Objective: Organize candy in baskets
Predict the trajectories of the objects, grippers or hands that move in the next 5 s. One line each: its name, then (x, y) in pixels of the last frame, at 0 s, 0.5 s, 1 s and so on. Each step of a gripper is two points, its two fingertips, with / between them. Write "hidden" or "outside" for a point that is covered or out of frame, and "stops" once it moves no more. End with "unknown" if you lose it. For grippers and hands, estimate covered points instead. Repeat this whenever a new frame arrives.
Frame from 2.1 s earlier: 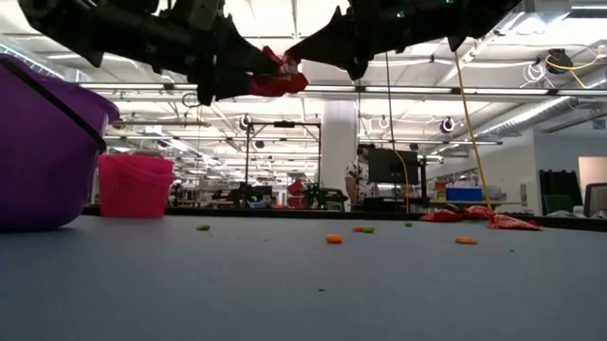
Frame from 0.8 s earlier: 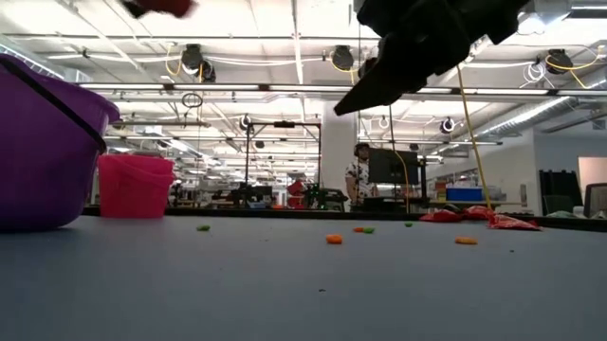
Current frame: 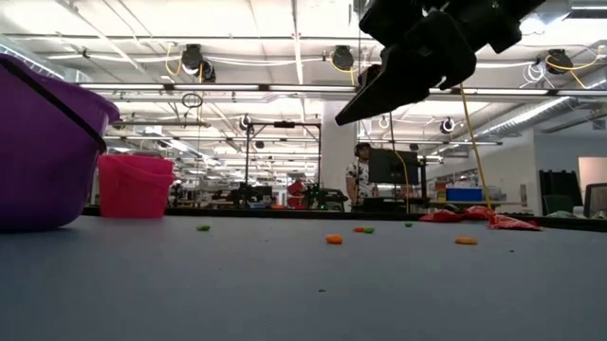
red candy wrapper: (512, 223) (512, 223) (512, 223) (512, 223) (512, 223) (512, 223) (511, 222) (506, 218) (466, 193) (336, 87) (298, 42)
robot's left gripper: outside outside outside outside (211, 68)/(198, 59) (259, 67)/(255, 56) (260, 66)/(256, 55) (260, 66)/(257, 55) (266, 51)/(263, 38) (272, 54)/(269, 36) (287, 60)/(291, 40)
robot's right gripper: (346, 115)/(339, 120) (344, 118)/(337, 121) (343, 118)/(337, 122) (343, 118)/(341, 122) (418, 132)/(427, 130) (480, 189)/(497, 180) (504, 220)/(515, 211) (508, 228)/(510, 226) (459, 189)/(459, 189) (333, 83)/(333, 84) (296, 32)/(296, 33)

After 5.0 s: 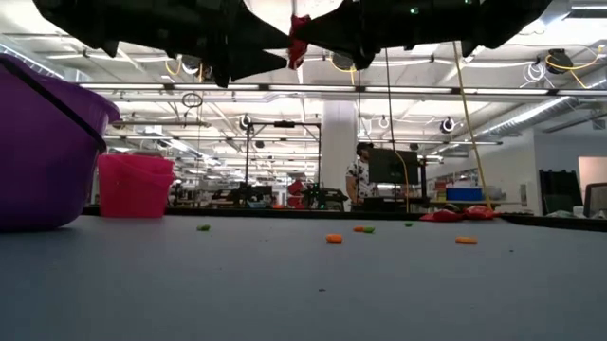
red candy wrapper: (298, 42) (296, 27) (295, 21) (291, 40) (204, 29) (173, 147) (181, 231) (173, 233) (176, 204) (184, 94) (177, 61)
robot's left gripper: (287, 60)/(291, 40) (293, 52)/(296, 32) (294, 28)/(294, 26) (291, 52)/(291, 52) (226, 19)/(225, 19) outside outside outside outside outside (186, 53)/(183, 25)
robot's right gripper: (296, 32)/(296, 33) (296, 6)/(296, 8) (296, 2)/(296, 5) (312, 9)/(307, 25) (358, 52)/(351, 65) (356, 68)/(350, 80) (305, 92)/(296, 111) (191, 182)/(200, 199) (175, 237)/(180, 236) (186, 78)/(189, 82) (173, 34)/(176, 38)

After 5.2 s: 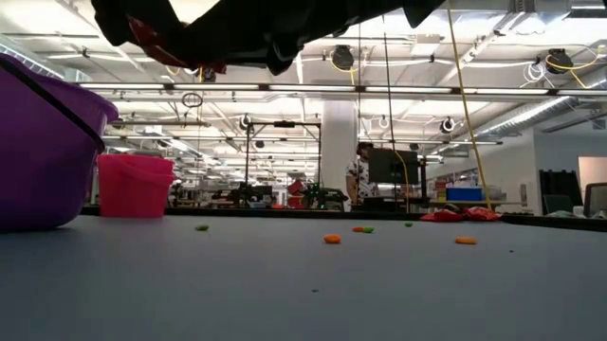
red candy wrapper: (442, 217) (442, 217) (442, 217) (442, 217) (442, 217) (442, 217) (442, 217) (442, 217) (442, 217) (445, 217) (396, 151)
robot's left gripper: (185, 66)/(182, 41) (176, 52)/(175, 50) outside outside outside outside outside (132, 6)/outside (150, 42)/(131, 26) (165, 40)/(150, 28) (172, 43)/(162, 33)
robot's right gripper: (174, 39)/(177, 43) (189, 28)/(195, 41) (274, 67)/(266, 75) (269, 85)/(263, 91) (269, 88)/(264, 94) (336, 125)/(330, 123) (393, 171)/(392, 160) (435, 195)/(437, 185) (446, 219)/(446, 211) (447, 218)/(447, 218) (396, 158)/(396, 158)

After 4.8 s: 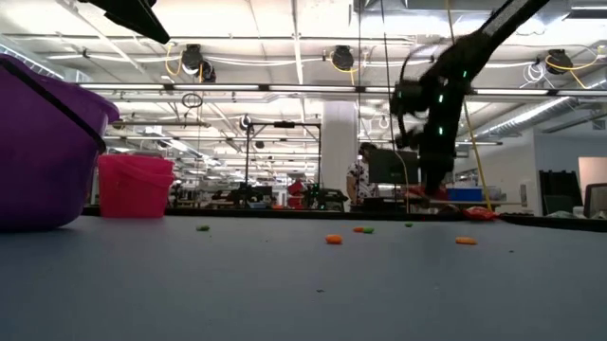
red candy wrapper: (428, 193) (347, 87) (295, 19) (280, 18) (251, 11) (222, 1) hidden hidden hidden hidden hidden
robot's left gripper: (169, 41)/(156, 30) (200, 28)/(192, 18) (264, 12)/outside (276, 16)/(270, 1) (273, 14)/(272, 12) outside outside outside outside outside outside
robot's right gripper: (430, 193)/(430, 192) (352, 87)/(352, 87) outside/(303, 1) (278, 3)/(277, 4) outside/(276, 1) (342, 8)/(322, 32) (343, 6)/(324, 31) (344, 11)/(325, 35) (343, 9)/(324, 33) (340, 14)/(323, 37) (360, 81)/(364, 87)

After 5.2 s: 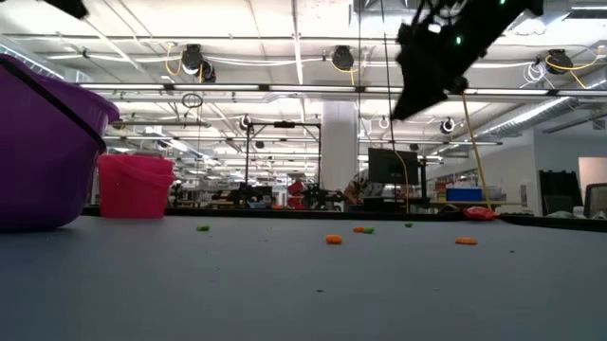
red candy wrapper: (480, 213) (480, 213) (480, 213) (480, 213) (476, 208) (414, 158) (339, 98) (286, 30) (268, 28) (270, 21) (263, 16)
robot's left gripper: (82, 14)/outside (162, 71)/(146, 56) (203, 72)/(194, 60) (206, 72)/(198, 61) (208, 69)/(201, 58) (211, 64)/(204, 52) (231, 55)/(224, 30) (262, 59)/(261, 32) (268, 38)/outside (271, 40)/(268, 23) (249, 31)/(247, 26)
robot's right gripper: (391, 118)/(399, 119) (441, 162)/(453, 156) (468, 200)/(488, 189) (464, 214)/(483, 205) (475, 215)/(480, 212) (420, 165)/(421, 164) (337, 97)/(337, 97) (288, 24)/(288, 26) (272, 18)/(272, 19) (271, 9)/(271, 13) outside

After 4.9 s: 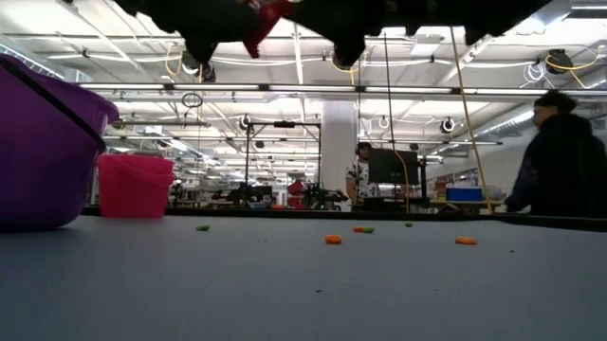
robot's left gripper: (262, 32)/(260, 26) outside outside outside outside outside outside (155, 10)/outside (210, 52)/(200, 39) (215, 52)/(207, 39) (222, 43)/(214, 24)
robot's right gripper: outside/(281, 8) outside outside outside/(301, 8) outside/(298, 8) outside/(300, 13) outside/(329, 23) (570, 107)/(567, 135) outside outside outside

